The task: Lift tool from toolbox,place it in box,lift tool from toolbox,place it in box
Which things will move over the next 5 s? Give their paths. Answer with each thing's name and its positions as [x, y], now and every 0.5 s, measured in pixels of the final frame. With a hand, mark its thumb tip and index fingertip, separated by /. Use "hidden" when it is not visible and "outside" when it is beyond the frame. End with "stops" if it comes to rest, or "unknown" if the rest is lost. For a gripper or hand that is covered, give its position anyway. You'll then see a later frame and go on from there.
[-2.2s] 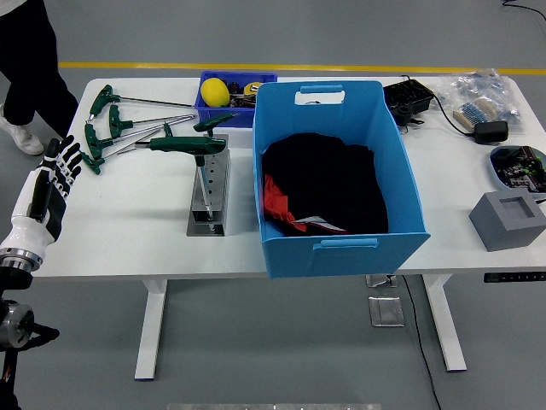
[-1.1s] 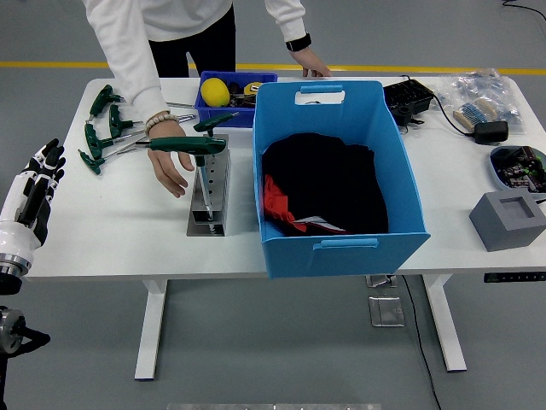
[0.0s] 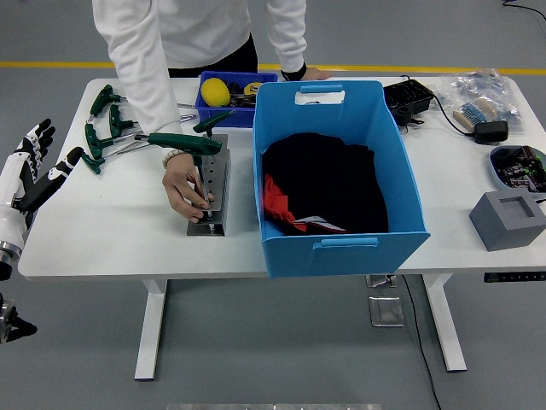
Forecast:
large green T-handle hex key: [195, 166] [195, 166] [195, 166] [195, 166] [195, 166] [195, 166] [195, 166] [195, 165] [194, 161] [194, 150] [189, 132]
white and black robot hand: [80, 149]/[49, 120] [142, 161]/[108, 81] [186, 176]/[179, 96] [198, 178]/[197, 108] [207, 178]/[201, 126] [209, 174]/[195, 133] [209, 172]/[186, 135] [209, 168]/[182, 136] [211, 159]/[180, 129] [212, 143]/[179, 117] [207, 125]/[172, 98]

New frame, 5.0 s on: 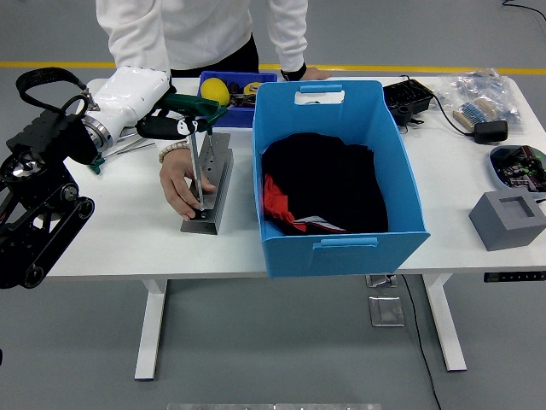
large green T-handle hex key: [189, 132] [186, 108] [223, 86] [295, 103] [337, 143] [337, 157] [329, 157] stops
white and black robot hand: [207, 125]/[172, 98] [205, 100]/[170, 72] [241, 78]/[207, 47] [313, 95]/[282, 62] [353, 134]/[329, 104] [343, 143]/[333, 117] [331, 128]/[329, 107] [328, 120]/[329, 91] [308, 116]/[304, 82] [231, 94]/[216, 59] [181, 92]/[162, 79]
human hand with bracelet on the left: [214, 189]/[200, 208] [210, 162]/[183, 188] [215, 142]/[197, 167] [212, 148]/[197, 170] [214, 155]/[198, 169] [220, 150]/[205, 164] [226, 142]/[215, 158] stops

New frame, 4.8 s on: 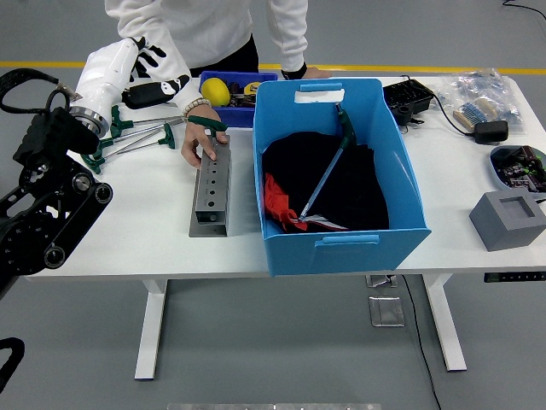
small green T-handle hex key: [211, 133] [211, 133] [211, 135] [211, 136] [211, 136] [211, 136] [211, 136] [212, 133] [218, 123] [236, 99] [271, 90]
white and black robot hand: [188, 78]/[165, 56] [171, 113]/[157, 114] [175, 118]/[186, 138] [175, 120]/[193, 142] [185, 120]/[201, 142] [195, 114]/[211, 136] [199, 109]/[210, 134] [202, 103]/[213, 130] [206, 89]/[223, 116] [220, 64]/[237, 92] [262, 50]/[275, 81]

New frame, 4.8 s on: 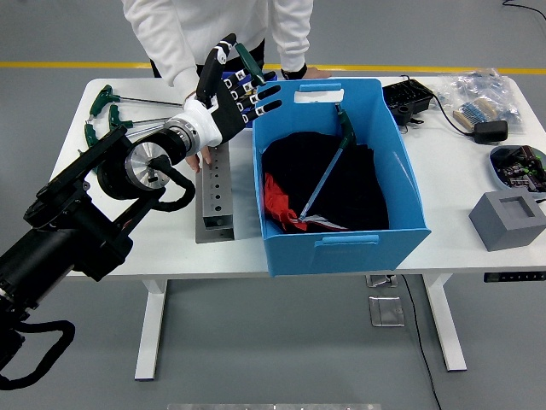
small green T-handle hex key: [248, 78] [306, 108] [312, 133] hidden hidden hidden hidden hidden hidden hidden hidden
white and black robot hand: [234, 37]/[252, 68] [303, 70]/[310, 100] [326, 112]/[316, 126] [335, 122]/[316, 117] [350, 89]/[331, 61] [288, 88]/[277, 59] [207, 94]/[198, 67] [139, 118]/[126, 94] [115, 126]/[99, 101] [108, 121]/[89, 96] [97, 124]/[75, 97]
human hand with watch on the right: [300, 81]/[326, 78] [300, 69]/[307, 74] [253, 36]/[257, 45] [155, 23]/[165, 30] outside outside outside outside outside outside outside

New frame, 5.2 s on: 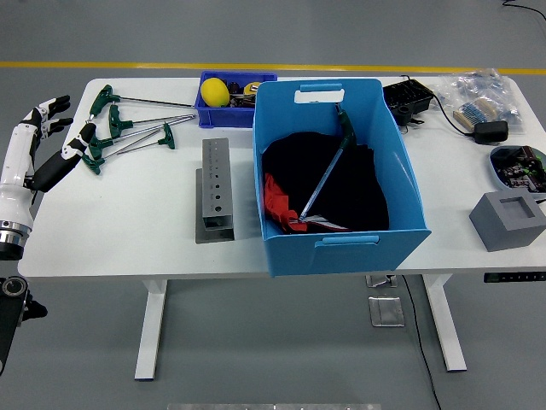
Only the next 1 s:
white and black robot hand: [92, 126]/[69, 98] [83, 132]/[58, 105] [78, 129]/[52, 103]

